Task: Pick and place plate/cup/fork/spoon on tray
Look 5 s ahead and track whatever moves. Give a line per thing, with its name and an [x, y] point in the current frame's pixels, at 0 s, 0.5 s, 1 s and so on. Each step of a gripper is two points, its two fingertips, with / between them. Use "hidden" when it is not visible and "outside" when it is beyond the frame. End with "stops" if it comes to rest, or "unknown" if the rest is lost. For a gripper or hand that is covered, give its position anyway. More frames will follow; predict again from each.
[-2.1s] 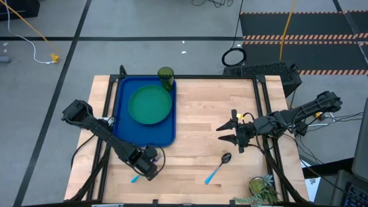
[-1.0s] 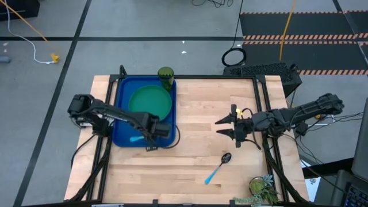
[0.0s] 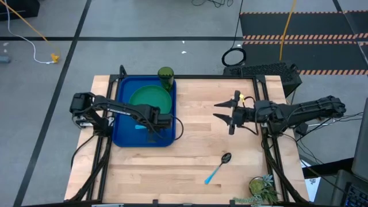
robot's left gripper: [156, 127]/[156, 128] [158, 128]/[158, 129] [156, 127]/[156, 128] [156, 126]/[156, 127] [155, 127]/[155, 128] [156, 126]/[156, 127] [156, 126]/[156, 127] [155, 126]/[155, 127] [155, 126]/[155, 127] [156, 123]/[156, 128] [167, 124]/[167, 129]

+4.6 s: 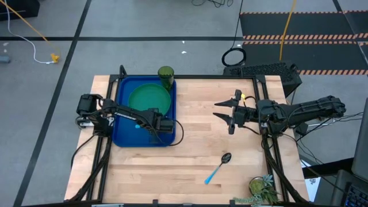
robot's left gripper: [156, 123]/[156, 128] [167, 121]/[168, 126] [156, 108]/[158, 111] [162, 111]/[163, 115] [164, 112]/[166, 115] [158, 106]/[160, 109] [163, 112]/[165, 115] [165, 111]/[167, 115] [174, 115]/[175, 119] [181, 127]/[182, 131] [186, 138]/[187, 143]
robot's right gripper: [213, 113]/[215, 105] [214, 118]/[215, 110] [216, 129]/[216, 120] [216, 128]/[216, 120] [216, 128]/[216, 120] [216, 128]/[216, 120] [216, 128]/[216, 120] [216, 128]/[216, 120] [217, 146]/[216, 138] [220, 161]/[218, 154] [221, 172]/[218, 165]

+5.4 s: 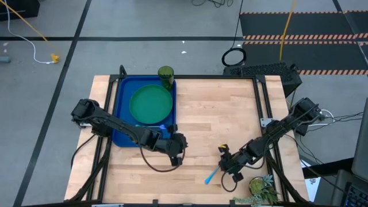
spoon with blue handle: [219, 168] [219, 168] [217, 167] [213, 163] [212, 157] [211, 157] [209, 153] [205, 147] [200, 142] [197, 138] [197, 135]
robot's left gripper: [188, 144]/[188, 146] [190, 145]/[190, 146] [190, 145]/[190, 146] [190, 145]/[190, 146] [190, 145]/[190, 146] [190, 143]/[190, 144] [194, 144]/[194, 146] [197, 142]/[197, 147] [199, 139]/[200, 147] [198, 135]/[199, 141] [198, 134]/[198, 136]
robot's right gripper: [221, 170]/[219, 165] [221, 167]/[219, 162] [220, 164]/[220, 163] [216, 161]/[216, 161] [216, 159]/[215, 155] [216, 156]/[216, 153] [213, 153]/[213, 153] [207, 147]/[207, 147] [204, 141]/[204, 141] [200, 138]/[200, 138] [200, 134]/[200, 134]

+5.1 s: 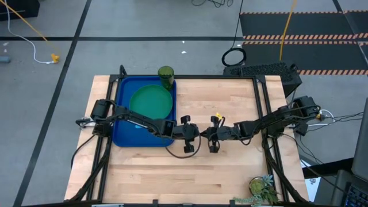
spoon with blue handle: [197, 135] [195, 134] [182, 139] [163, 140] [153, 141] [151, 140] stops
robot's left gripper: [198, 134]/[199, 135] [196, 134]/[196, 135] [184, 137]/[184, 137] [166, 138]/[166, 139] [156, 140]/[156, 141] [154, 139]/[155, 140] [154, 137]/[154, 139] [155, 137]/[155, 138] [154, 135]/[154, 137] [139, 138]/[139, 140] [137, 138]/[137, 139]
robot's right gripper: [200, 134]/[200, 134] [199, 133]/[199, 133] [205, 133]/[205, 129] [206, 134]/[206, 129] [205, 133]/[206, 129] [203, 134]/[203, 130] stops

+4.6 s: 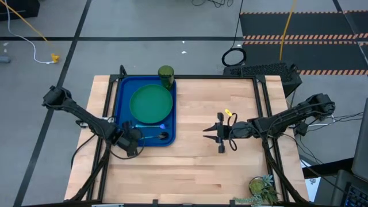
robot's left gripper: [139, 139]/[139, 140] [137, 138]/[138, 139] [137, 138]/[137, 138] [138, 138]/[138, 138] [143, 135]/[143, 136] [149, 126]/[149, 127] [156, 118]/[156, 119] [154, 117]/[154, 118] [151, 117]/[151, 118] stops
robot's right gripper: [203, 135]/[203, 131] [203, 135]/[203, 131] [203, 135]/[203, 131] [203, 135]/[203, 131] [203, 135]/[203, 131] [207, 130]/[207, 130] [213, 126]/[213, 126] [217, 123]/[217, 123] [221, 119]/[221, 119] [225, 119]/[225, 119] [228, 120]/[228, 120]

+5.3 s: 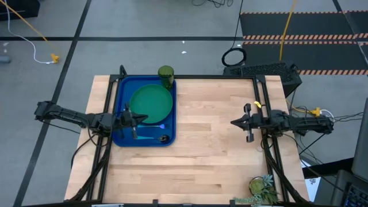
robot's left gripper: [148, 116]/[149, 117] [148, 116]/[149, 116] [148, 116]/[148, 117] [146, 121]/[146, 122] [144, 123]/[144, 124] [143, 125]/[143, 126] [144, 119]/[144, 120] stops

